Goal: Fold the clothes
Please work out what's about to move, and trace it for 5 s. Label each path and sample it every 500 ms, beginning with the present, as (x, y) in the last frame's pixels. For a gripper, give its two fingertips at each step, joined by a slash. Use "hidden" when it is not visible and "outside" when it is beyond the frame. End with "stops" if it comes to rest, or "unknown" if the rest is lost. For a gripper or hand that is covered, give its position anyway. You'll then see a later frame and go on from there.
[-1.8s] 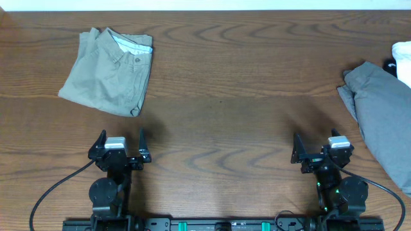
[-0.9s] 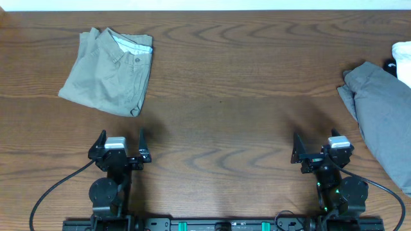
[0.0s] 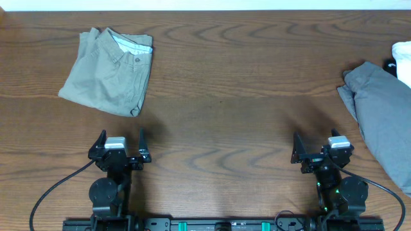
robot's left gripper: (106, 131)/(141, 130) (106, 131)/(141, 130) (106, 131)/(141, 130) (106, 131)/(141, 130) (106, 131)/(141, 130) (106, 131)/(141, 130) (108, 130)/(143, 130) (125, 126)/(158, 132) (119, 98)/(152, 99) (126, 88)/(158, 87) (127, 90)/(158, 88)
robot's right gripper: (296, 133)/(330, 129) (296, 133)/(330, 129) (296, 133)/(330, 129) (296, 133)/(330, 129) (296, 133)/(330, 129) (296, 133)/(330, 129) (296, 133)/(330, 129) (293, 128)/(325, 122) (291, 104)/(321, 108) (310, 70)/(339, 78) (348, 71)/(376, 81)

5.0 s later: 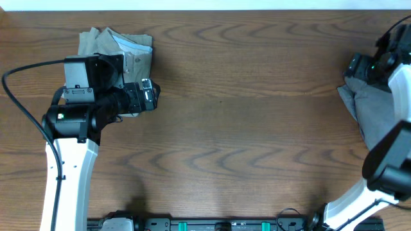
gray shorts: (389, 122) (389, 122) (341, 107) (307, 98) (297, 99) (286, 100) (280, 101) (251, 122) (244, 127) stops
robot's left gripper: (127, 90)/(158, 88) (127, 90)/(158, 88) (127, 90)/(158, 88) (123, 89)/(156, 89) (123, 94)/(156, 94) (125, 94)/(157, 94) (127, 95)/(159, 93) (127, 96)/(159, 95) (141, 104)/(167, 104) (185, 129)/(193, 130) (165, 141)/(167, 141)
robot's right gripper: (348, 71)/(376, 81) (357, 85)/(357, 85) (335, 32)/(335, 32) (249, 34)/(254, 32) (285, 48)/(312, 47) (327, 92)/(346, 100) (276, 124)/(279, 124) (224, 146)/(225, 145) (241, 79)/(252, 76) (298, 80)/(317, 84) (296, 87)/(315, 93)

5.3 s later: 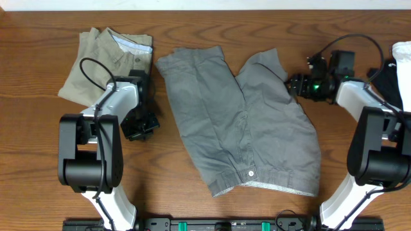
gray shorts: (244, 127) (244, 127) (253, 123) (253, 123) (253, 123) (260, 110) (259, 103) (259, 104) (269, 108) (292, 114) (293, 114)
robot's left gripper: (145, 140)/(147, 139) (170, 122)/(176, 122) (189, 133)/(197, 135) (165, 126)/(173, 127) (156, 126)/(164, 127) (157, 127)/(165, 128) (163, 129)/(173, 129) (162, 111)/(181, 112) (167, 109)/(186, 111) (210, 115)/(221, 117) (226, 114)/(229, 114)
robot's right gripper: (284, 85)/(301, 88) (274, 91)/(274, 91) (324, 63)/(324, 63) (318, 72)/(344, 76) (318, 86)/(330, 92) (332, 20)/(335, 20) (324, 49)/(333, 58) (316, 98)/(325, 103) (351, 136)/(354, 137) (347, 108)/(361, 118) (336, 97)/(349, 105)

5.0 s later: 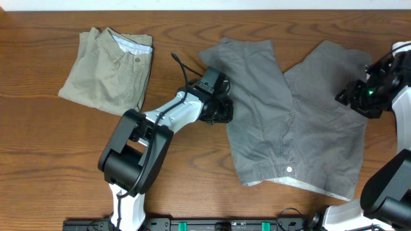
gray shorts: (294, 114) (279, 107) (275, 105) (275, 104) (278, 93) (278, 92) (278, 92) (276, 92) (269, 92) stops
robot's left gripper: (227, 115)/(230, 115) (172, 71)/(177, 69) (198, 117)/(203, 117) (206, 144)/(208, 145) (173, 101)/(179, 102) (195, 131)/(206, 130) (198, 132)/(209, 127) (197, 116)/(198, 116) (187, 105)/(187, 105) stops
robot's right gripper: (336, 97)/(350, 105) (327, 96)/(341, 103) (317, 93)/(325, 96) (300, 103)/(305, 105) (299, 103)/(305, 105) (296, 103)/(309, 107) (296, 102)/(308, 107) (296, 102)/(308, 106) (285, 130)/(294, 134) (279, 136)/(290, 138) (276, 167)/(291, 172)

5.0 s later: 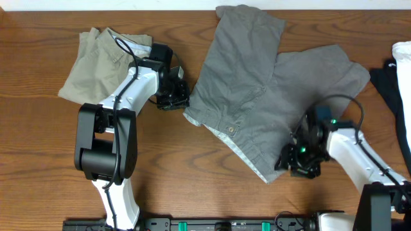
gray shorts: (268, 92) (269, 91) (270, 88) (270, 87) (270, 87) (270, 87) (266, 87) (261, 87) (261, 88) (259, 89) (249, 95)
robot's left gripper: (187, 105)/(188, 104) (184, 108)/(189, 107) (183, 123)/(195, 119) (188, 127)/(199, 120) (193, 127)/(202, 118) (190, 119)/(191, 118) (177, 100)/(178, 100) (153, 97)/(162, 93) (153, 121)/(172, 110) (173, 117)/(174, 117) (147, 104)/(150, 102)
robot's right gripper: (276, 168)/(290, 173) (280, 168)/(280, 168) (285, 142)/(285, 142) (285, 142)/(285, 142) (285, 143)/(285, 143) (287, 144)/(287, 144) (286, 146)/(286, 146) (289, 149)/(289, 149) (293, 149)/(294, 150) (294, 152)/(294, 152) (295, 158)/(305, 161)

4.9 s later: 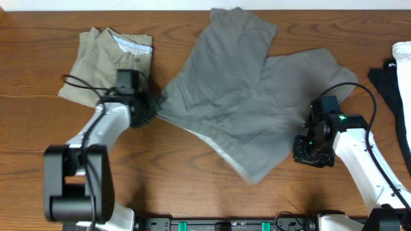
gray shorts: (250, 94) (245, 98) (245, 98) (244, 98) (254, 101) (279, 109) (284, 110) (285, 108) (253, 93) stops
robot's left gripper: (152, 110)/(153, 110) (140, 100)/(151, 94) (187, 120)/(205, 120) (208, 140)/(226, 144) (206, 146)/(224, 150) (205, 154)/(224, 158) (213, 121)/(213, 121) (202, 104)/(203, 103) (174, 57)/(175, 57) (160, 69)/(170, 67) (140, 108)/(150, 106)
robot's right gripper: (296, 159)/(303, 161) (301, 122)/(311, 126) (346, 90)/(358, 99) (344, 84)/(351, 91) (377, 102)/(377, 102) (399, 97)/outside (375, 90)/(381, 95) (366, 92)/(370, 96) (355, 94)/(360, 98) (343, 91)/(361, 102) (332, 108)/(353, 122)

